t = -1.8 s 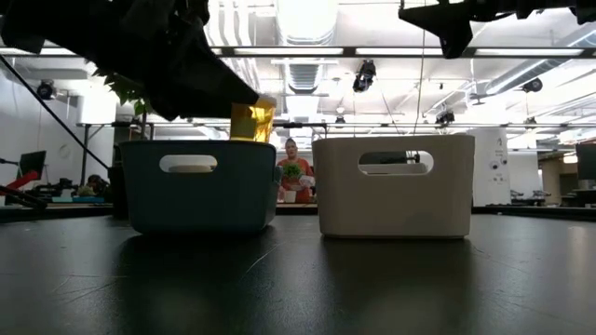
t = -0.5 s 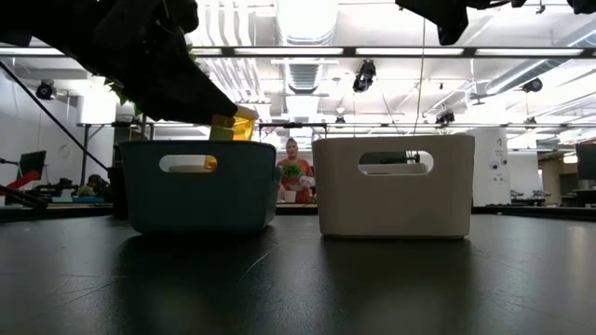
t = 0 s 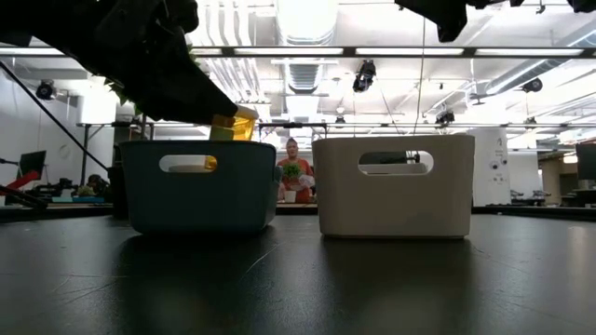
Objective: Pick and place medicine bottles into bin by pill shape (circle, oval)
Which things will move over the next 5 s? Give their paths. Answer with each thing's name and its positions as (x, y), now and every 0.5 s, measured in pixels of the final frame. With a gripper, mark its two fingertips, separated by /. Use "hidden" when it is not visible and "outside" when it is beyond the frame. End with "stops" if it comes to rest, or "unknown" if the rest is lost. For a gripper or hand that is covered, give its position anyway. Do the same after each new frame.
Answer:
amber pill bottle with white cap: (230, 140) (230, 139) (231, 139) (231, 139) (232, 139) (232, 139) (230, 141) (228, 149) (226, 159) (224, 170) (222, 190)

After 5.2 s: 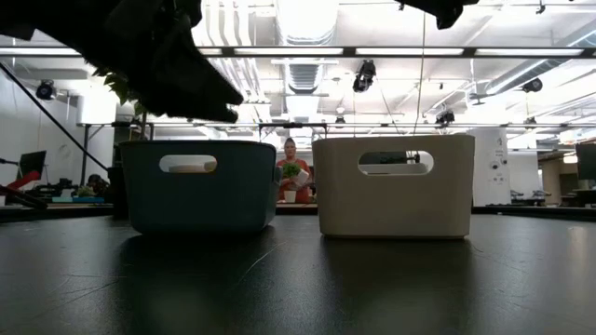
left gripper: (242, 100)/(237, 118) (250, 61)/(241, 89) (220, 120)/(214, 128) (245, 100)/(238, 112) (254, 92)/(246, 104) (256, 91)/(249, 102) (234, 85)/(229, 90) (206, 75)/(202, 80) (182, 91)/(178, 96) (175, 122)/(171, 125) (174, 144)/(169, 150)
right gripper: (391, 0)/(395, 1) (397, 6)/(391, 25) (386, 42)/(382, 61) (397, 59)/(390, 81) (414, 84)/(408, 120) (417, 87)/(413, 130) (430, 74)/(417, 108) (450, 61)/(443, 75) (469, 54)/(469, 58) (473, 56)/(473, 61) (470, 61)/(469, 65)

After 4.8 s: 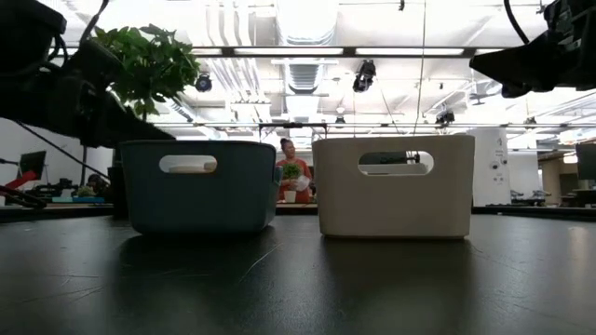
amber pill bottle with white cap: (222, 191) (221, 191) (246, 192) (267, 194) stops
left gripper: (175, 139)/(171, 142) (171, 153)/(166, 162) (170, 151)/(164, 157) (168, 130)/(162, 137) (160, 43)/(160, 63) (138, 14)/(146, 38) (136, 16)/(142, 38) (141, 40)/(142, 55) (145, 65)/(142, 71) stops
right gripper: (470, 61)/(469, 65) (470, 61)/(469, 65) (470, 62)/(469, 66) (469, 63)/(468, 68) (464, 69)/(463, 73) (461, 73)/(460, 77) (460, 74)/(460, 79) (460, 75)/(459, 80) (460, 75)/(459, 80) (461, 73)/(460, 78) (464, 73)/(463, 78)

